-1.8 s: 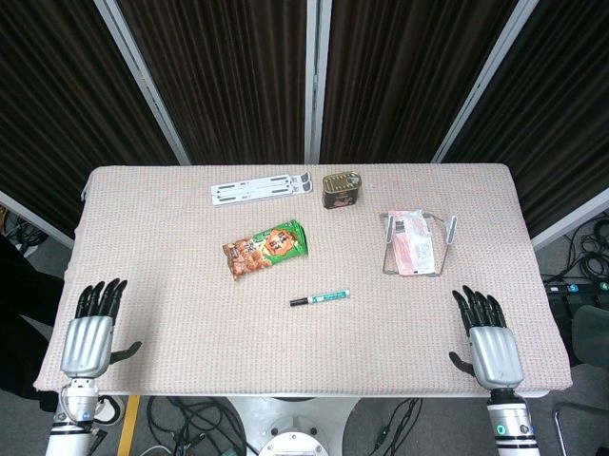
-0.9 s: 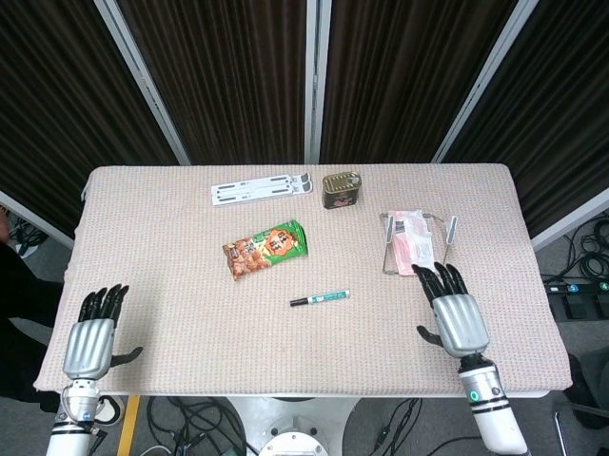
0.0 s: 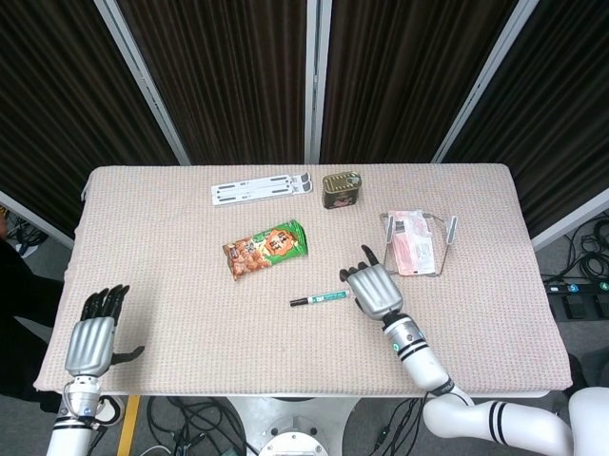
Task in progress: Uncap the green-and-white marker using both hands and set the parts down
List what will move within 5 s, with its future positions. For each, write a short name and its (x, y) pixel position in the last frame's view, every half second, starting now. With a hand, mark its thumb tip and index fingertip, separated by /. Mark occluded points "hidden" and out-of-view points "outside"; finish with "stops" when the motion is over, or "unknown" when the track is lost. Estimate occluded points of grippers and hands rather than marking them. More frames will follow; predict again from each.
green-and-white marker body: (324, 298) (324, 298) (324, 298) (324, 297) (325, 300) (329, 296) (338, 277) (331, 262) (315, 257) (305, 256) (297, 252)
black marker cap: (299, 302) (299, 302) (299, 302) (299, 301) (300, 305) (304, 301) (312, 281) (304, 264) (287, 259) (277, 258) (268, 253)
left robot hand: (144, 347)/(128, 286) (144, 347)/(128, 287) (143, 348)/(128, 287) (143, 348)/(128, 288) (143, 350)/(129, 289) (144, 348)/(130, 287) (152, 330)/(139, 269) (177, 302)/(170, 251) (206, 280)/(204, 241) (229, 275)/(228, 238) (239, 267)/(237, 236)
right robot hand: (357, 299)/(343, 278) (346, 300)/(334, 283) (339, 301)/(328, 286) (336, 301)/(327, 286) (336, 302)/(326, 287) (340, 298)/(331, 282) (351, 280)/(343, 264) (346, 266)/(338, 248) (330, 261)/(323, 243) (318, 260)/(311, 242) (311, 256)/(304, 237)

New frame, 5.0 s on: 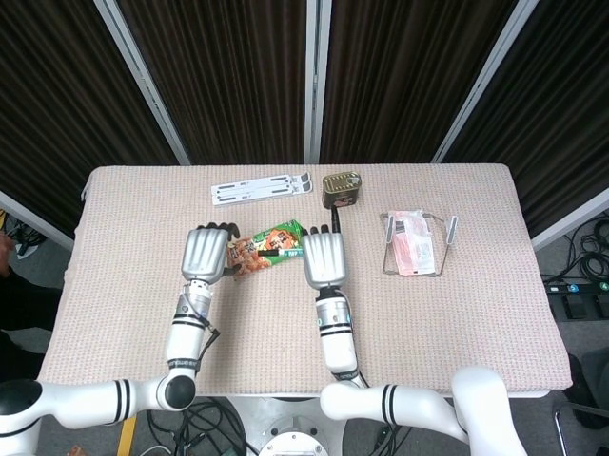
green-and-white marker body: (297, 252) (295, 253) (291, 252) (287, 253) (286, 254) (286, 255) (286, 257) (284, 257) (290, 257) (317, 260) (365, 280)
black marker cap: (268, 253) (266, 255) (262, 253) (259, 253) (257, 255) (258, 256) (257, 258) (256, 258) (249, 256) (226, 256) (198, 277)
left robot hand: (239, 267)/(237, 236) (248, 262)/(246, 237) (253, 264)/(251, 242) (255, 265)/(252, 245) (254, 265)/(252, 248) (254, 266)/(252, 251) (255, 265)/(252, 253) (254, 264)/(252, 254) (249, 261)/(245, 252) (226, 261)/(221, 254) (198, 282)/(193, 273)
right robot hand: (311, 256)/(304, 237) (307, 256)/(301, 238) (303, 256)/(296, 238) (298, 256)/(292, 238) (296, 258)/(290, 238) (297, 259)/(290, 239) (297, 260)/(290, 241) (295, 261)/(288, 241) (299, 260)/(293, 241) (327, 264)/(320, 246) (383, 284)/(376, 267)

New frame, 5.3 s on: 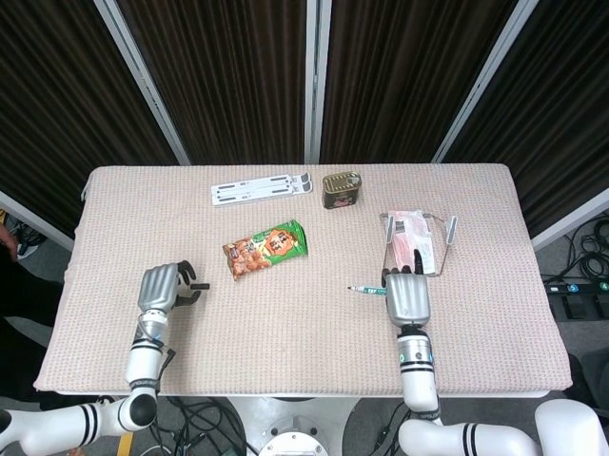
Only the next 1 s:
green-and-white marker body: (374, 291) (378, 276) (379, 276)
left robot hand: (198, 292)/(194, 278) (194, 298)/(187, 263) (167, 318)/(162, 275)
right robot hand: (392, 295)/(384, 277) (387, 306)/(383, 266) (432, 338)/(428, 280)

